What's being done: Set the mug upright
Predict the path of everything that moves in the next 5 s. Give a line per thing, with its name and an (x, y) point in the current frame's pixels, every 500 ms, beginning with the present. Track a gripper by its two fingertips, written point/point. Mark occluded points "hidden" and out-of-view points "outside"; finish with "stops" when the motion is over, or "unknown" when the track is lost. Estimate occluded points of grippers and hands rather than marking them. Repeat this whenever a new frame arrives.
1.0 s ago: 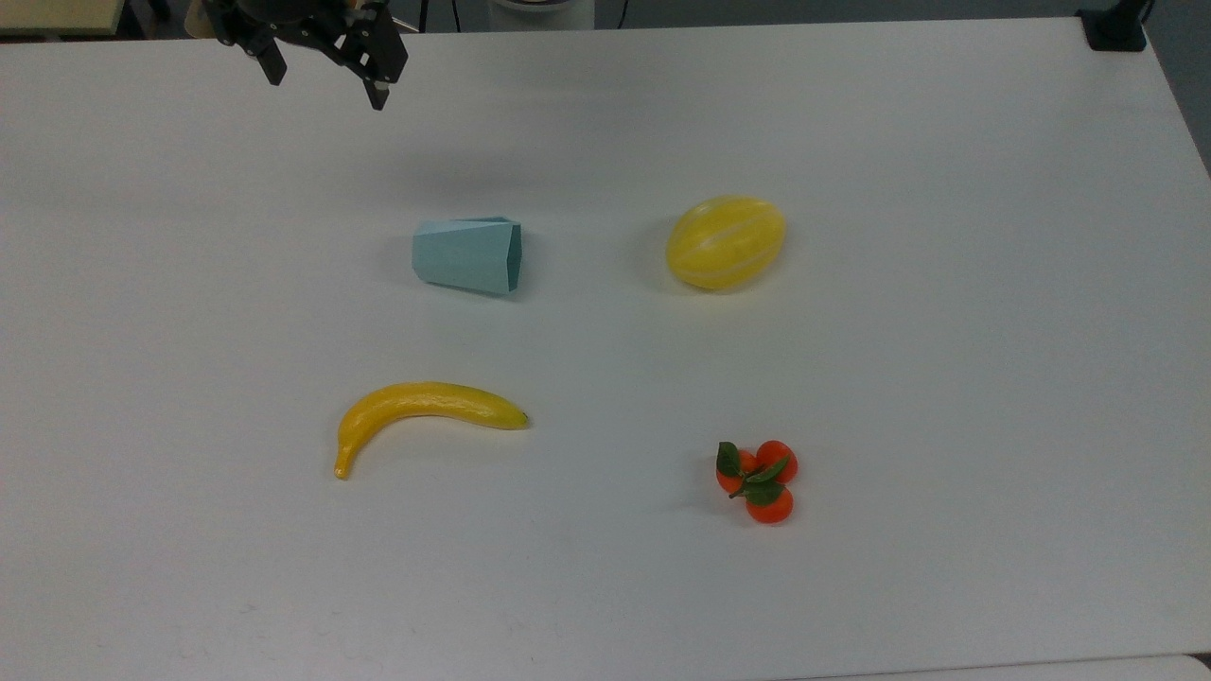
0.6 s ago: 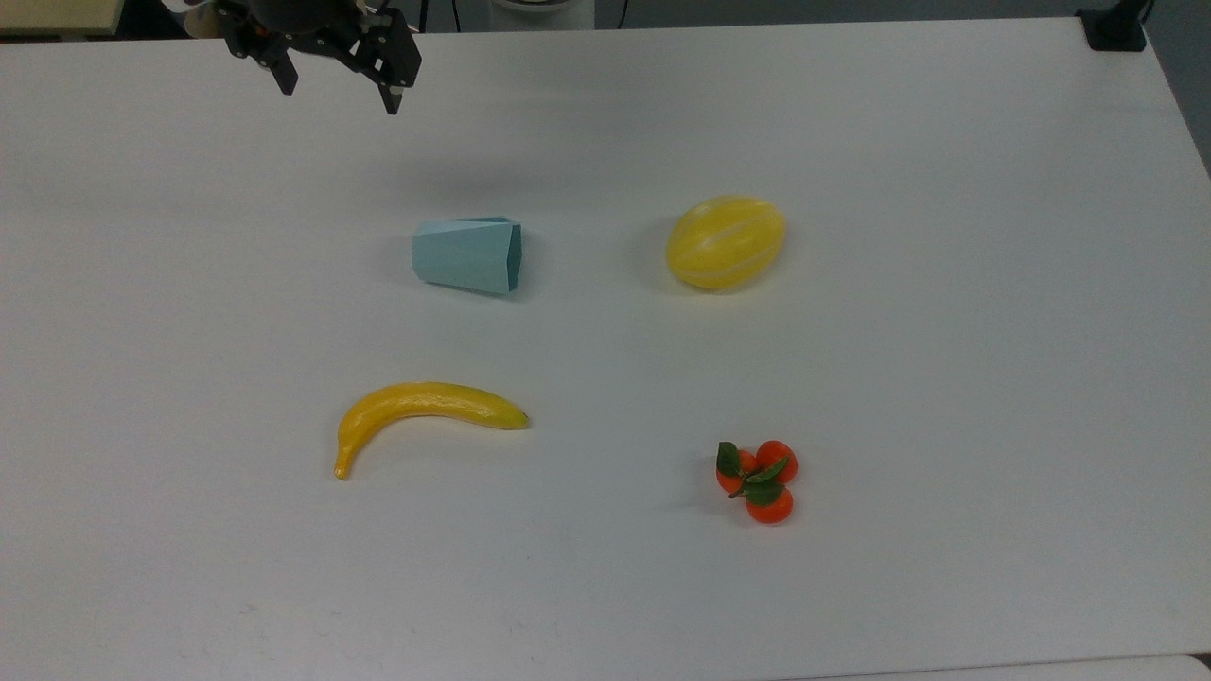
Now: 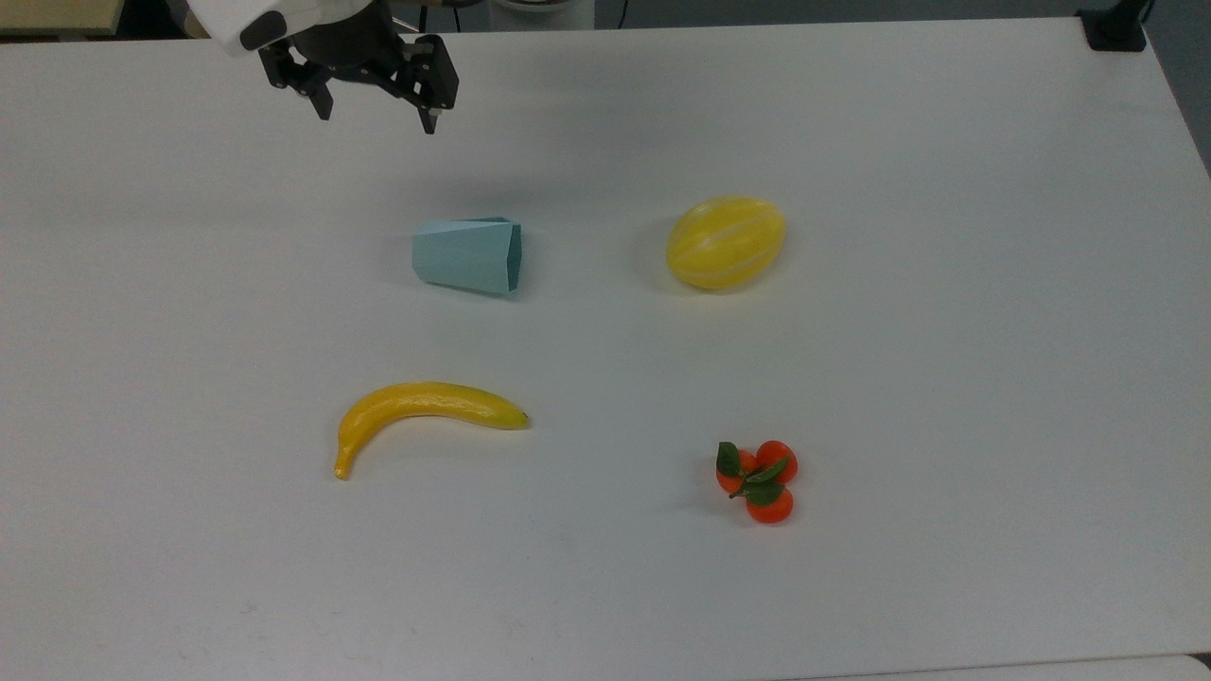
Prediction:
light blue faceted mug: (469, 255) (469, 255) (469, 255) (456, 255) (441, 255) (446, 255) (466, 224) (471, 232) (476, 259) (473, 273) (473, 274)
gripper: (333, 113)/(427, 125) (413, 170)/(502, 182) (464, 189)/(540, 202) (446, 224)/(500, 239) (438, 234)/(454, 239) (425, 233)/(429, 234) (435, 213)/(438, 214) (429, 216)/(433, 216) (436, 250)/(440, 251) (417, 246)/(465, 252) (366, 184)/(453, 195)

